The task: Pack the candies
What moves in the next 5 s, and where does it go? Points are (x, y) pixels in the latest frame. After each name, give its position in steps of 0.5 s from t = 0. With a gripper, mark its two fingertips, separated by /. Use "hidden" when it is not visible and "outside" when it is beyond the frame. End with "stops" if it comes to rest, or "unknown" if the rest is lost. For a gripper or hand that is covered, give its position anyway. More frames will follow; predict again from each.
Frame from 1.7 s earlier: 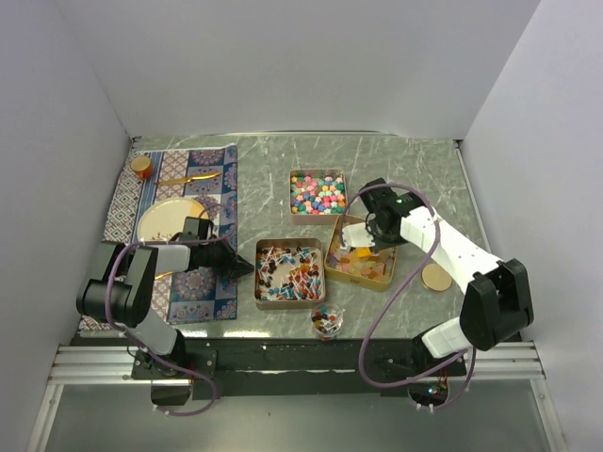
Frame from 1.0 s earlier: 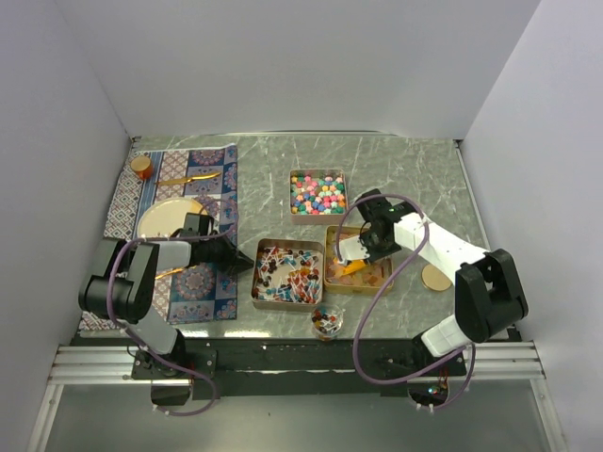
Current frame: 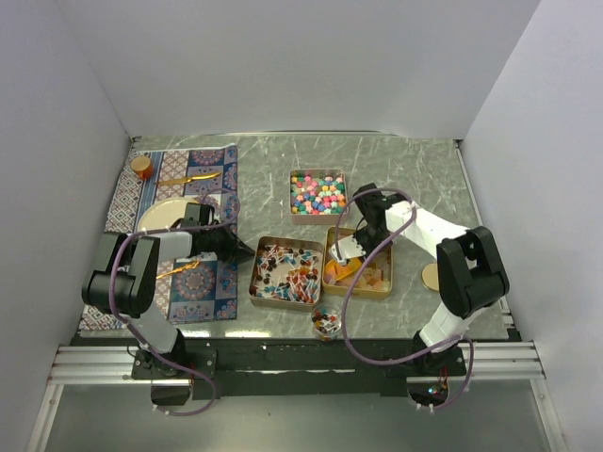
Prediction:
orange plastic scoop: (354, 263) (354, 260) (357, 256) (361, 251) (362, 254) (358, 264) (349, 260) (351, 261) (357, 257) (355, 267) (356, 288)
tin of lollipops: (286, 273) (287, 268) (286, 266) (286, 264) (287, 263) (287, 263) (281, 261) stops
robot's left gripper: (256, 253)/(256, 253) (257, 248)/(258, 247) (256, 249)/(267, 236) (262, 233)/(271, 221) (262, 220)/(269, 210) (262, 220)/(269, 209) (263, 221)/(269, 210) (263, 219)/(269, 208) (263, 217)/(270, 206) (257, 213)/(268, 203) (218, 214)/(232, 200)
robot's right gripper: (376, 250)/(371, 244) (379, 256)/(375, 249) (381, 253)/(378, 245) (386, 248)/(384, 240) (386, 271)/(385, 262) (384, 266)/(382, 258) (376, 261)/(375, 254) (377, 261)/(375, 253) (384, 263)/(383, 255) (383, 256)/(381, 247) (388, 279)/(383, 270)

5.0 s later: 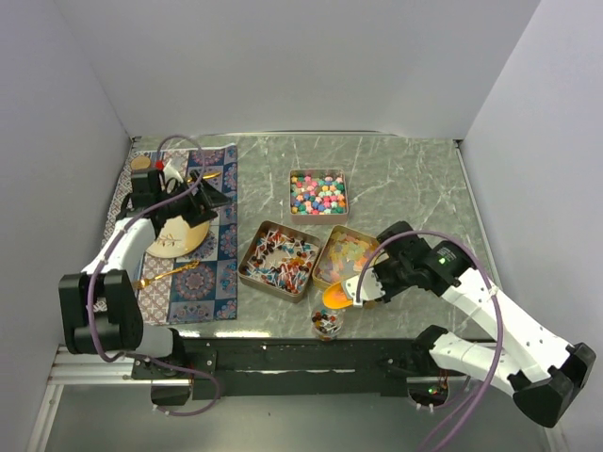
orange plastic scoop: (356, 287) (355, 295) (361, 293) (379, 275) (391, 253) (387, 240) (379, 249) (381, 251) (379, 254) (371, 258) (354, 279)
tin of gummy candies: (351, 266) (351, 266) (351, 266) (351, 266) (352, 266) (352, 266) (351, 266) (351, 267) (351, 268) (350, 269) (344, 279)
robot's left gripper: (218, 213)/(232, 200) (215, 214)/(229, 201) (214, 213)/(227, 201) (217, 224)/(229, 210) (230, 255)/(242, 242) (229, 253)/(241, 239) (227, 252)/(240, 238) (228, 250)/(240, 235) (229, 250)/(240, 235) (229, 250)/(240, 235) (229, 245)/(240, 230)
robot's right gripper: (387, 279)/(383, 270) (388, 286)/(383, 279) (389, 281)/(383, 273) (405, 259)/(400, 251) (418, 236)/(412, 229) (407, 227)/(401, 221) (398, 237)/(390, 232) (404, 240)/(397, 234) (407, 236)/(400, 230) (392, 244)/(386, 238) (383, 264)/(379, 257)

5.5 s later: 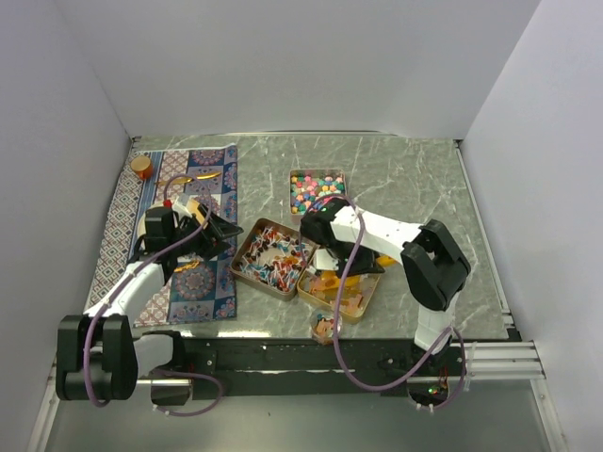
orange plastic scoop: (351, 274) (345, 278) (340, 278) (339, 276) (353, 280) (361, 297) (355, 296) (356, 291) (349, 284) (319, 247) (303, 206)
robot's left gripper: (230, 244)/(241, 229) (230, 243)/(241, 228) (229, 239)/(241, 225) (229, 238)/(242, 223) (228, 226)/(241, 213) (215, 215)/(228, 202) (213, 213)/(226, 201) (211, 212)/(224, 200) (212, 210)/(224, 198) (243, 208)/(252, 198) (268, 196)/(273, 187)
robot's right gripper: (382, 272)/(381, 264) (370, 275)/(369, 267) (369, 277)/(367, 269) (370, 279)/(368, 271) (389, 274)/(387, 265) (400, 285)/(396, 277) (393, 280)/(388, 272) (382, 275)/(376, 267) (382, 272)/(376, 265) (353, 223)/(352, 214) (332, 207)/(333, 199)

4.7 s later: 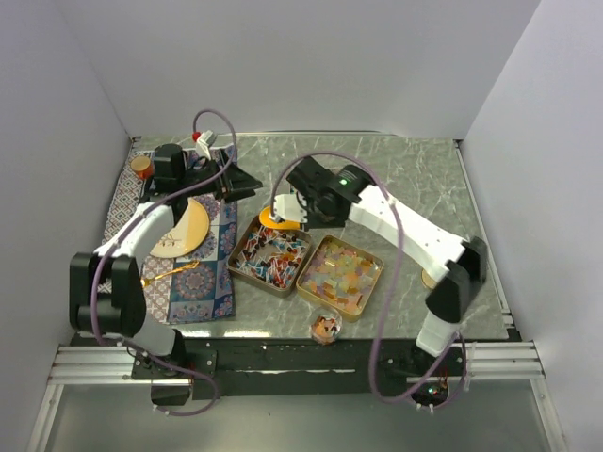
orange plastic scoop: (298, 218) (308, 195) (312, 180) (333, 174) (348, 175) (349, 179) (340, 189) (331, 195) (324, 198) (322, 197) (319, 198)
robot's left gripper: (255, 193)/(262, 184) (274, 197)/(279, 189) (281, 181)/(287, 171) (265, 165)/(271, 155) (259, 176)/(267, 165) (249, 182)/(257, 171) (245, 190)/(253, 180) (243, 193)/(252, 183) (242, 194)/(252, 185) (241, 197)/(251, 188) (241, 199)/(252, 190)
robot's right gripper: (335, 220)/(335, 211) (331, 203)/(332, 195) (329, 186)/(331, 177) (352, 184)/(352, 177) (367, 172)/(365, 165) (365, 170)/(362, 163) (353, 178)/(349, 172) (350, 193)/(346, 187) (342, 196)/(338, 190) (340, 196)/(336, 190) (344, 202)/(342, 196)

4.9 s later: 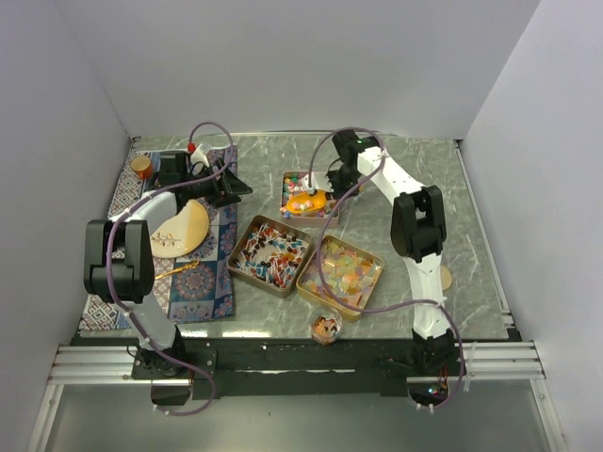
orange plastic scoop: (318, 198) (332, 199) (349, 226) (347, 278) (354, 291) (357, 295) (357, 293) (364, 252) (374, 202) (379, 191) (381, 195)
robot's left gripper: (241, 199)/(252, 190) (240, 191)/(251, 183) (232, 179)/(246, 172) (222, 181)/(238, 173) (216, 183)/(233, 176) (209, 184)/(225, 176) (211, 188)/(226, 179) (212, 190)/(227, 180) (240, 203)/(257, 205) (282, 238)/(291, 250) (311, 241)/(321, 253)
robot's right gripper: (343, 200)/(340, 193) (354, 208)/(353, 201) (379, 230)/(377, 222) (384, 269)/(380, 261) (390, 281)/(385, 273) (385, 281)/(379, 274) (383, 276)/(377, 269) (392, 264)/(389, 255) (398, 209)/(404, 204) (384, 212)/(390, 210) (382, 215)/(396, 209)

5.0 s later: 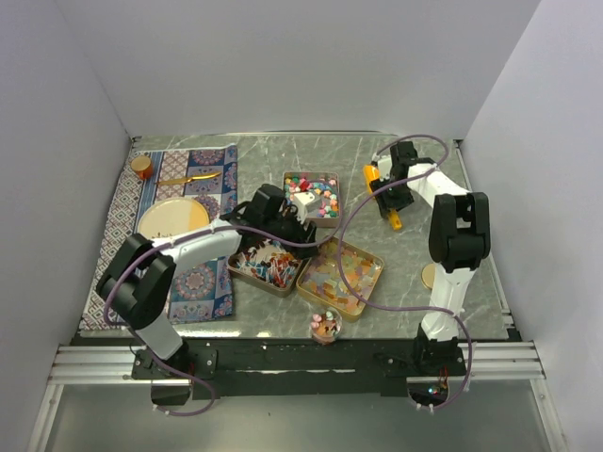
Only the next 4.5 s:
tin of gummy candies: (339, 278) (339, 274) (340, 269) (342, 262) stops
robot's left gripper: (309, 241)/(319, 253) (332, 246)/(345, 253) (333, 226)/(347, 232) (348, 197)/(362, 205) (315, 171)/(335, 180) (304, 187)/(325, 194) (300, 184)/(322, 190) (300, 186)/(321, 192) (290, 188)/(312, 194) (257, 176)/(280, 179)
robot's right gripper: (382, 215)/(396, 210) (393, 183)/(411, 176) (406, 234)/(426, 227) (428, 263)/(451, 248) (436, 287)/(438, 256) (441, 288)/(436, 258) (438, 295)/(432, 266) (437, 293)/(433, 268) (435, 283)/(432, 265) (421, 268)/(420, 237)

